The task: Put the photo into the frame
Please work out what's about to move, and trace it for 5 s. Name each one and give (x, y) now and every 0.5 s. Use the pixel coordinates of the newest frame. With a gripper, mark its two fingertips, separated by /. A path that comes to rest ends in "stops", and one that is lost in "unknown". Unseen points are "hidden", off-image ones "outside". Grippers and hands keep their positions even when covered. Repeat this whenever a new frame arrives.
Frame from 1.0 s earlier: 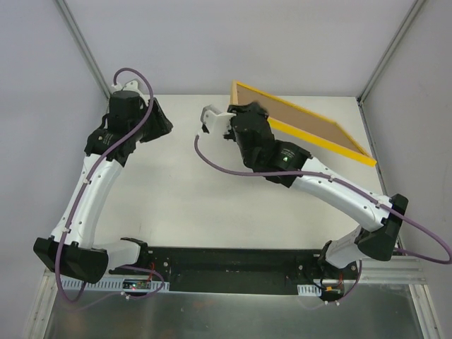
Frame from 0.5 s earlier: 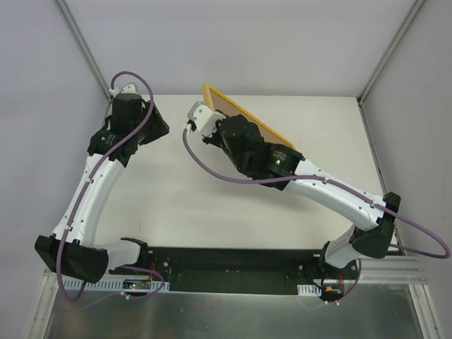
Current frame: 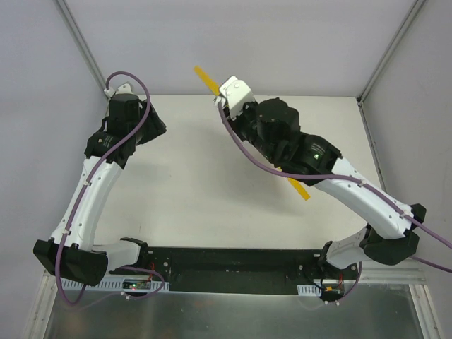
yellow picture frame with street photo: (254, 136) (230, 132) (225, 148) (220, 164) (224, 172) (224, 172) (224, 171) (226, 166) (220, 162) stops
robot's left gripper: (150, 130)/(163, 124) (145, 124)/(158, 118) (156, 130)/(169, 124) (160, 173)/(174, 160) (163, 199)/(173, 184) (172, 210)/(176, 206) (176, 207)/(178, 204) (166, 186)/(168, 184) (168, 146)/(171, 143) (157, 146)/(167, 137) (161, 194)/(167, 187)
robot's right gripper: (229, 111)/(234, 106) (254, 89)/(259, 88) (272, 116)/(274, 118) (272, 141)/(274, 146) (281, 157)/(295, 168) (295, 144)/(296, 145) (292, 154)/(293, 154) (292, 170)/(293, 170) (264, 207)/(265, 207) (258, 186)/(261, 186) (282, 138)/(284, 139)

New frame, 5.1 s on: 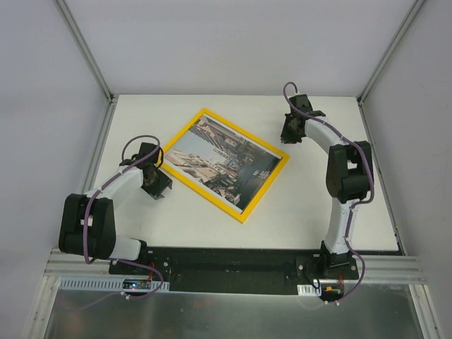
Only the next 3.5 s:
robot's left gripper: (163, 195)/(170, 188) (169, 192)/(175, 185) (173, 171)/(178, 166) (181, 159)/(186, 155) (180, 167)/(185, 163) (179, 175)/(184, 170) (179, 180)/(184, 175) (164, 186)/(183, 172)
robot's right gripper: (283, 141)/(285, 142) (283, 153)/(284, 154) (282, 188)/(284, 188) (274, 194)/(276, 194) (274, 191)/(275, 191) (273, 187)/(275, 187) (274, 183)/(276, 183) (278, 174)/(291, 177)

